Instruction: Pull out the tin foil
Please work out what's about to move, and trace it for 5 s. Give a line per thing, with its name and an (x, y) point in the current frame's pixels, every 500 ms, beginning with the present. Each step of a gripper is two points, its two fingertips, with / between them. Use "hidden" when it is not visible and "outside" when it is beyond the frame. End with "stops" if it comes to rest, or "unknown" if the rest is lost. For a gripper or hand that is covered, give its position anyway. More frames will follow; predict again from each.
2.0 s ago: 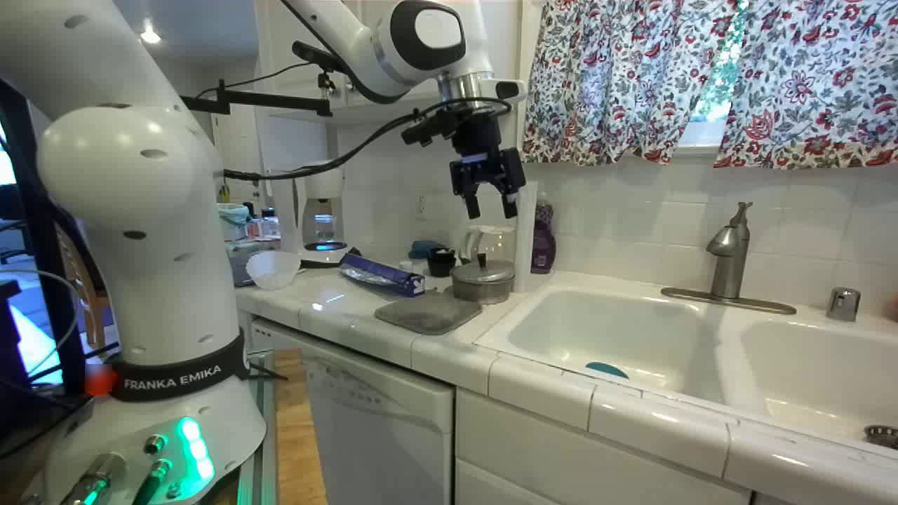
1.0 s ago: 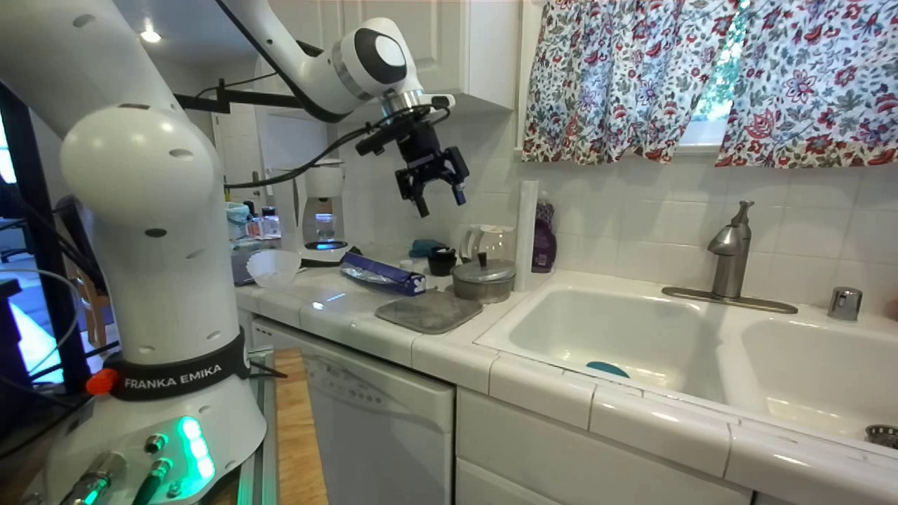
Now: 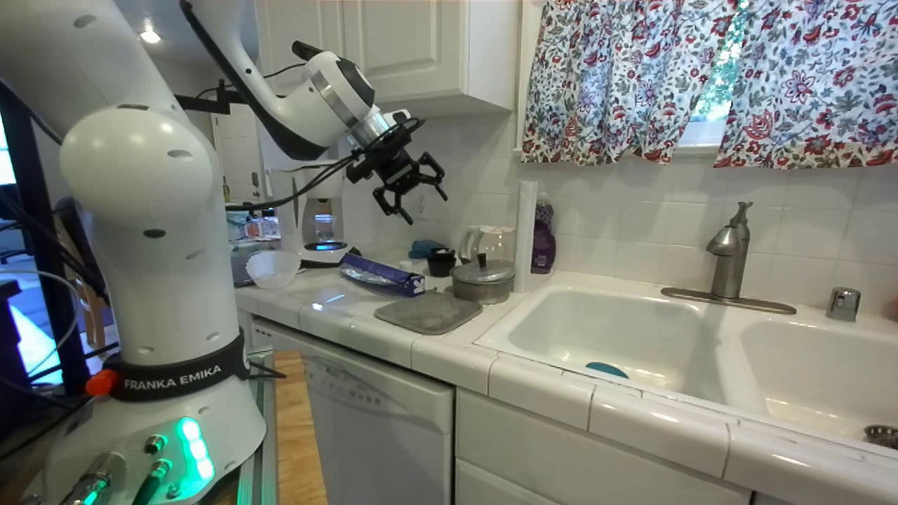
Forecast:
gripper: (445, 199)/(414, 221) (410, 203)/(382, 228) (372, 215)/(344, 239) (352, 226)/(325, 252) (351, 227)/(325, 253) (333, 235)/(306, 260) (328, 243)/(303, 270) (336, 248)/(315, 278) (345, 255)/(327, 285) (360, 257)/(344, 286) (366, 264)/(358, 279)

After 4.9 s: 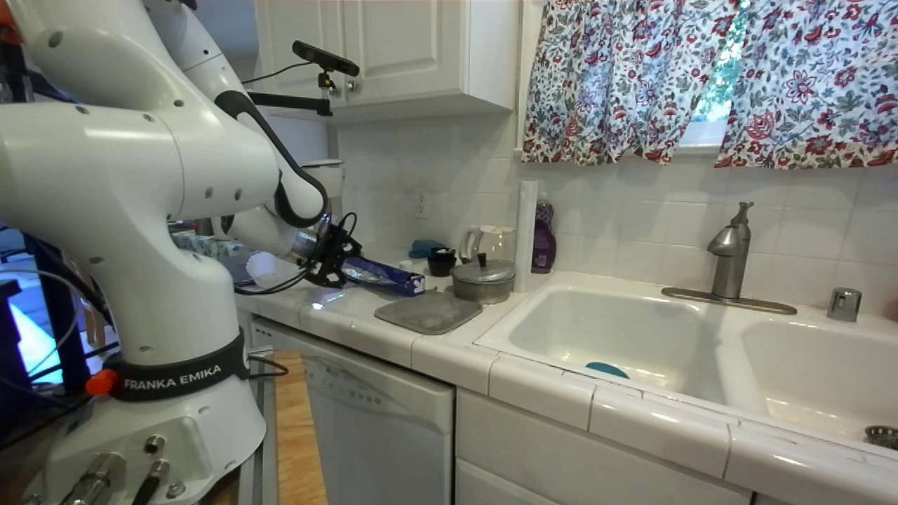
blue tin foil box: (382, 275) (381, 275) (377, 276) (367, 277) (354, 280) (355, 279) (357, 276) stops
silver tin foil sheet: (369, 276) (369, 277) (367, 278) (358, 280) (346, 282) (346, 278) (353, 269) (356, 260) (354, 256) (355, 252) (353, 247)
gripper: (366, 262)/(356, 282) (362, 268)/(360, 273) (356, 271)/(356, 271) (345, 276)/(345, 276) (329, 281)/(329, 281) (325, 277)/(325, 277) (341, 259)/(341, 259) (342, 247)/(342, 248) (343, 241)/(342, 241) (346, 233)/(346, 234) (344, 229)/(343, 229)

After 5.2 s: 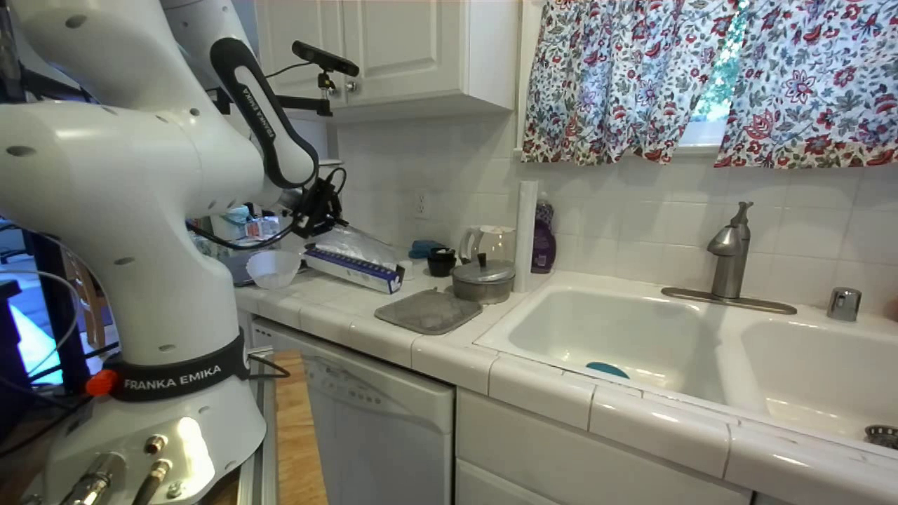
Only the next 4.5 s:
blue tin foil box: (354, 269) (355, 268) (348, 274) (347, 280) (340, 285) (333, 287) stops
silver tin foil sheet: (352, 245) (352, 243) (339, 261) (333, 276) (324, 283) (318, 283) stops
translucent white bowl: (272, 268) (272, 268) (271, 269) (270, 271) (254, 275) (234, 282) hidden hidden hidden hidden
gripper: (344, 224)/(344, 224) (345, 217)/(345, 217) (316, 241)/(316, 241) (309, 261)/(308, 261) (300, 275)/(299, 275) (290, 287)/(290, 287) (287, 289)/(278, 295) (305, 272)/(276, 286) (332, 266)/(293, 272) (326, 263)/(288, 253)

